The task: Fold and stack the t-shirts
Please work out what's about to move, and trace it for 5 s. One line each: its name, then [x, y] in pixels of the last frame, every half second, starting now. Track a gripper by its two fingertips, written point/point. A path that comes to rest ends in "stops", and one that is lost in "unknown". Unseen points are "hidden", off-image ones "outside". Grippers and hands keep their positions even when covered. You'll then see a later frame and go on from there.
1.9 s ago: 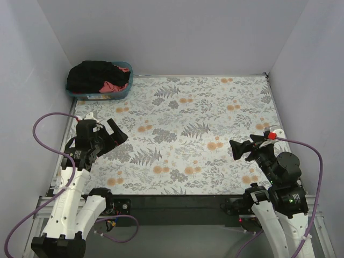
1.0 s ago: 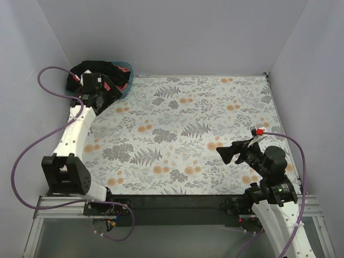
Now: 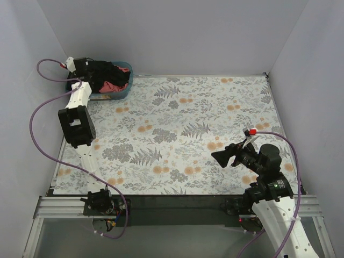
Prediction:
black t-shirt: [97, 76] [95, 62] [108, 95] [179, 110] [202, 123] [195, 134] [192, 137] [196, 135] [193, 139] [190, 141] [190, 141]
robot's left gripper: [93, 78]/[94, 77] [78, 45]/[80, 44] [85, 42]/[86, 42] [203, 76]/[204, 77] [168, 86]/[172, 86] [126, 110]/[141, 104] [152, 145]/[157, 143] [156, 138]/[159, 137] [157, 119]/[162, 117] [144, 112]/[156, 108] [151, 161]/[165, 159]
robot's right gripper: [212, 152]/[224, 147] [212, 152]/[224, 147] [216, 146]/[230, 140] [223, 142]/[240, 136] [229, 139]/[247, 132] [223, 138]/[240, 135] [208, 152]/[216, 151] [204, 167]/[209, 165] [171, 179]/[175, 174] [173, 169]/[180, 164] [198, 153]/[215, 148]

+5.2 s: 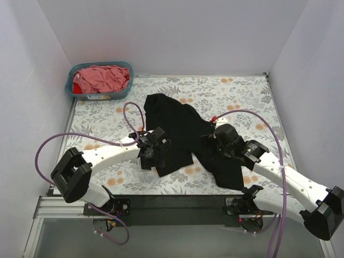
black t-shirt: [190, 141] [190, 141] [190, 141] [187, 143] [186, 144] [186, 144] [188, 132] [191, 119] [180, 134] [177, 135] [179, 128]
robot's left gripper: [151, 169]/[162, 167] [155, 171]/[164, 170] [159, 172]/[162, 172] [146, 165]/[148, 165] [148, 153]/[150, 153] [147, 152]/[149, 152] [135, 143]/[137, 142] [121, 106]/[123, 105] [117, 144]/[118, 143] [117, 146]/[118, 145] [120, 146]/[121, 145]
robot's right gripper: [202, 154]/[219, 149] [205, 155]/[221, 151] [206, 155]/[223, 151] [224, 156]/[237, 157] [224, 169]/[234, 171] [225, 178]/[233, 179] [235, 159]/[235, 159] [248, 107]/[248, 107] [226, 162]/[231, 163] [219, 146]/[222, 147] [221, 132]/[222, 132]

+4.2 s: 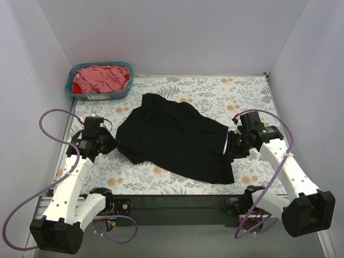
black t-shirt: [175, 140] [178, 133] [180, 126] [182, 120] [181, 121] [181, 121] [181, 121] [181, 122] [181, 122] [177, 110] [173, 98]
robot's left gripper: [117, 145]/[118, 144] [117, 146]/[118, 145] [121, 145]/[122, 144] [129, 140]/[130, 139] [130, 151]/[131, 150] [130, 154]/[131, 153] [130, 154]/[131, 153] [130, 154]/[131, 153] [130, 154]/[131, 153] [123, 114]/[124, 113] [74, 68]/[75, 67]
robot's right gripper: [224, 157]/[229, 157] [219, 144]/[221, 144] [221, 119]/[222, 120] [226, 100]/[235, 102] [240, 139]/[249, 144] [241, 139]/[248, 143] [242, 140]/[249, 144] [243, 143]/[250, 146] [245, 145]/[245, 145] [251, 121]/[251, 121] [289, 80]/[289, 80]

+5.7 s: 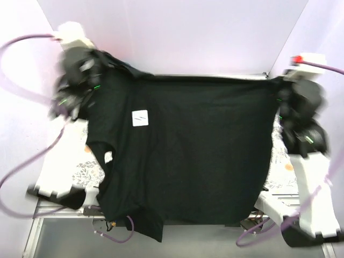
black t-shirt: [182, 148] [185, 146] [186, 143] stops
robot's left gripper: [102, 54]/[104, 53] [133, 99]/[134, 98] [135, 97]/[136, 97] [136, 95]/[137, 95] [137, 84]/[146, 79] [137, 96]/[150, 89] [139, 150]/[153, 146] stops
robot's right gripper: [281, 79]/[281, 79] [250, 107]/[250, 107] [249, 101]/[249, 101] [248, 98]/[248, 98] [240, 88]/[248, 91] [240, 111]/[248, 114] [237, 147]/[244, 150] [237, 156]/[243, 159] [237, 156]/[241, 158] [245, 157]/[245, 157] [243, 152]/[247, 155]

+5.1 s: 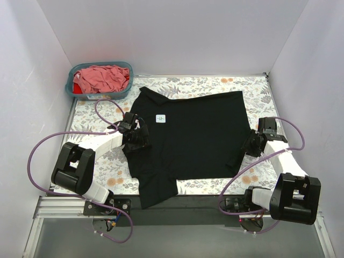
robot's left gripper: [138, 150]/[151, 146] [138, 150]/[151, 146] [138, 150]/[151, 146] [138, 150]/[151, 146] [138, 150]/[151, 146] [138, 150]/[151, 146] [138, 150]/[151, 146] [138, 150]/[151, 146] [134, 149]/[147, 144] [128, 141]/[142, 136] [126, 140]/[141, 135]
robot's right gripper: [241, 150]/[246, 153] [237, 151]/[242, 154] [240, 152]/[245, 155] [239, 152]/[241, 153] [240, 150]/[242, 152] [240, 150]/[241, 151] [256, 151]/[256, 151] [261, 155]/[270, 157] [208, 151]/[215, 149] [196, 158]/[202, 154] [216, 146]/[224, 145]

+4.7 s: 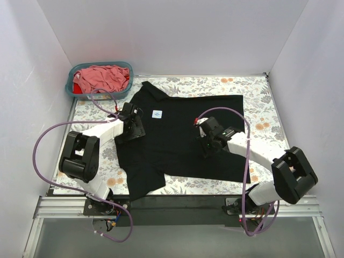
black t-shirt: [180, 139] [180, 139] [180, 139] [180, 139] [180, 139] [179, 140] [177, 141] [177, 141] [175, 146] stops
robot's left gripper: [126, 142]/[141, 137] [129, 140]/[143, 134] [122, 143]/[134, 137] [121, 145]/[126, 142] [119, 145]/[124, 141] [118, 144]/[124, 140] [113, 145]/[125, 137] [127, 132]/[140, 126] [124, 146]/[138, 140] [124, 120]/[135, 115] [123, 117]/[134, 113]
robot's right gripper: [204, 154]/[211, 150] [220, 146]/[229, 146] [205, 147]/[210, 146] [156, 170]/[156, 170] [156, 184]/[156, 184] [159, 186]/[159, 186] [162, 184]/[162, 177] [205, 139]/[213, 136] [228, 142]/[237, 143] [232, 118]/[240, 119] [228, 117]/[234, 118]

